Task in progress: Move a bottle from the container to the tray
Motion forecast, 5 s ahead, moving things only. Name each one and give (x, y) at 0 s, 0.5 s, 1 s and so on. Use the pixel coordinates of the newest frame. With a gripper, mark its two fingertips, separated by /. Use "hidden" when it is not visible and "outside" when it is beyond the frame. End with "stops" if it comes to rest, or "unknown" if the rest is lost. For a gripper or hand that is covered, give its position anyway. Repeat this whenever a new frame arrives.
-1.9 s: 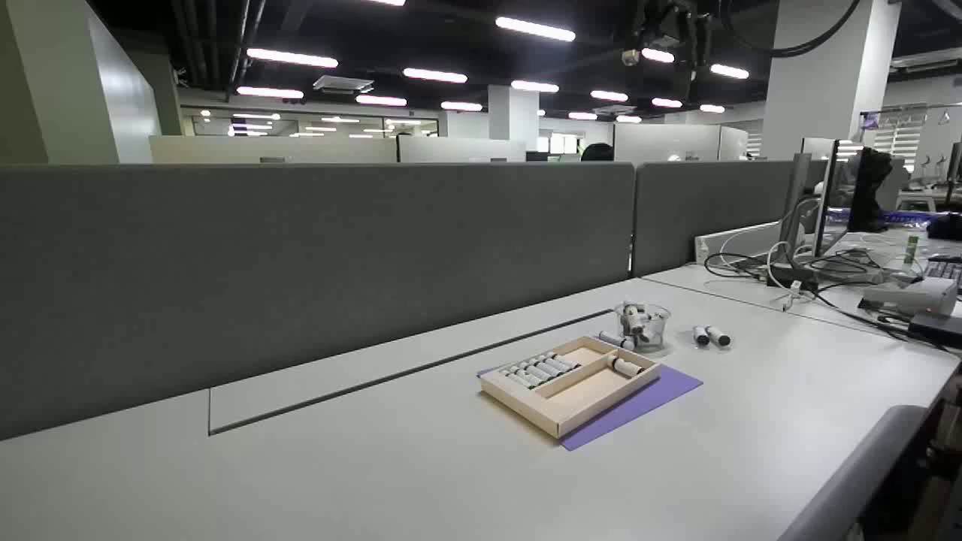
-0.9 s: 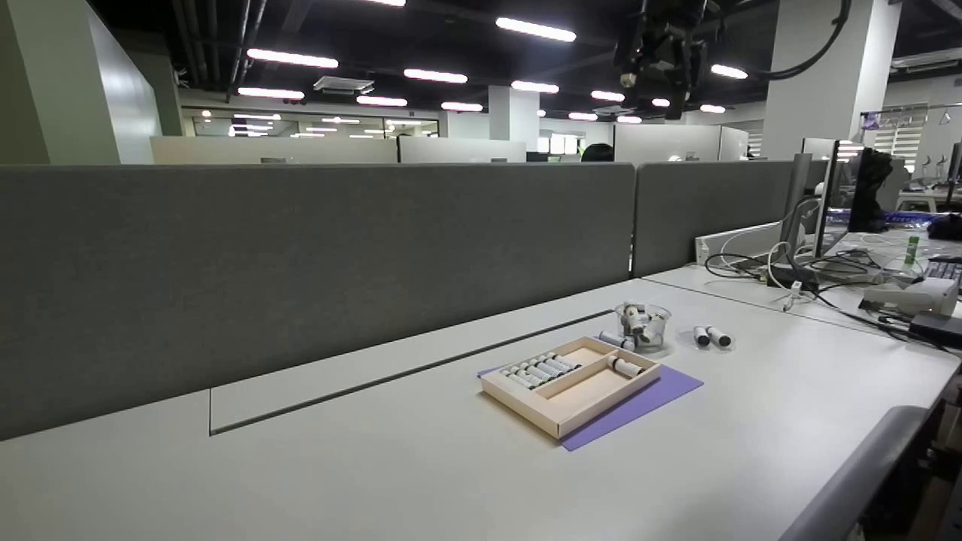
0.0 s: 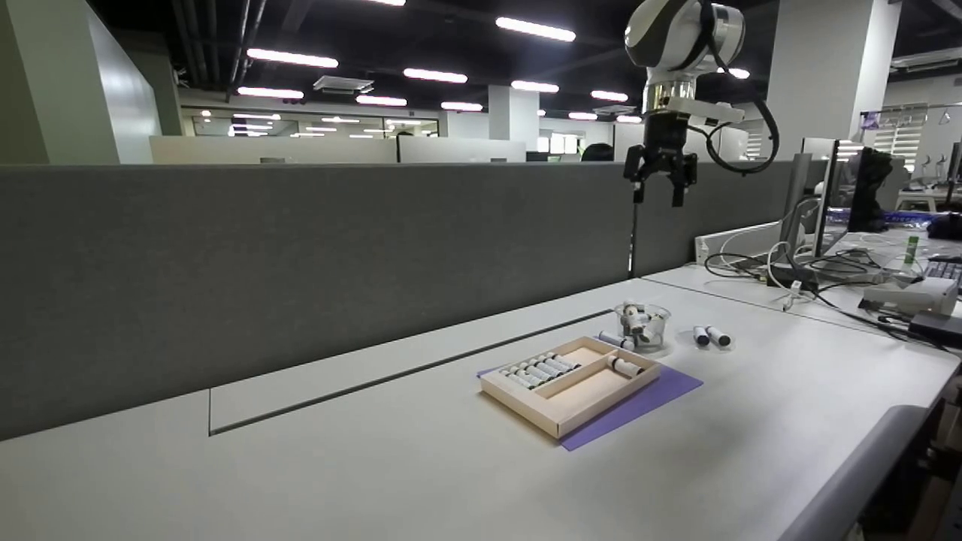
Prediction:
small white bottle with dark ends: (634, 320) (634, 320) (634, 320) (634, 320) (634, 320) (634, 320) (634, 320) (634, 318) (624, 290) (615, 263) (591, 275)
gripper: (674, 206)/(639, 203) (671, 201)/(636, 198) (664, 211)/(630, 209) (657, 252)/(624, 248) (658, 278)/(624, 274) (658, 291)/(623, 287) (657, 303)/(621, 301) (646, 311)/(624, 311) (637, 303)/(629, 303) (622, 257)/(614, 256) (594, 265)/(586, 264)

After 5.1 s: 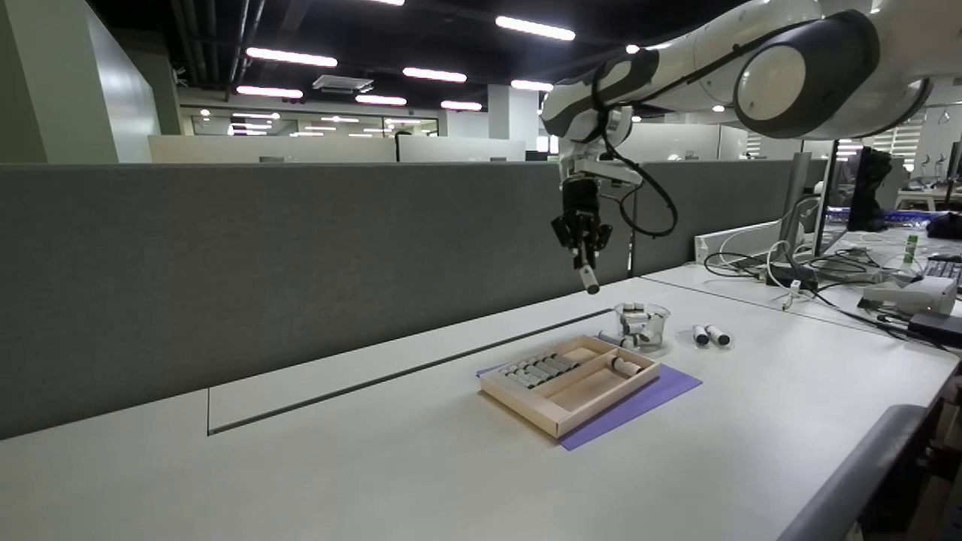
small white bottle with dark ends: (588, 278) (565, 329) (567, 356) (576, 372) (585, 382) (586, 383) (578, 387) stops
gripper: (589, 271)/(581, 270) (562, 321)/(555, 321) (561, 346)/(554, 347) (567, 362)/(561, 364) (573, 371)/(568, 374) (575, 373)/(570, 376) (580, 367)/(562, 375) (574, 353)/(554, 362) (554, 347)/(549, 349) (551, 352)/(551, 352) (562, 356)/(562, 356)

